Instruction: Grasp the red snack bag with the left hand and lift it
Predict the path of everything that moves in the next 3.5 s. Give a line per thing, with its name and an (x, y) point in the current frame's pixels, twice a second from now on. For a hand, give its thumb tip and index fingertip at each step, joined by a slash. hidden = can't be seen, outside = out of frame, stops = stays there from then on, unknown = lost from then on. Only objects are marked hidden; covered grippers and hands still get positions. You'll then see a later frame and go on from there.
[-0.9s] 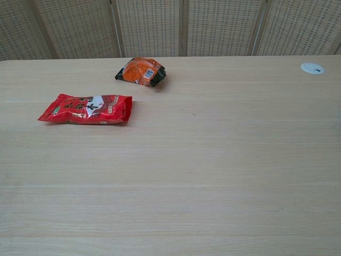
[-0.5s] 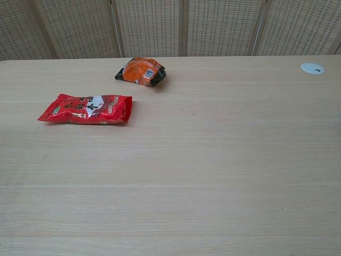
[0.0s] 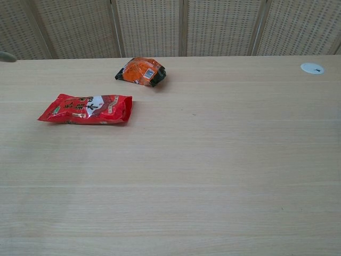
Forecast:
red snack bag: (88, 110) (88, 110) (88, 110) (88, 109) (87, 109) (89, 108) (90, 83) (88, 25)
left five-fingered robot hand: (0, 104)/(16, 59) (70, 121)/(92, 74) (84, 125)/(99, 84) (90, 125)/(104, 87) (91, 122)/(102, 92) (96, 115)/(101, 91) (101, 89)/(103, 61) (104, 31)/(106, 11)

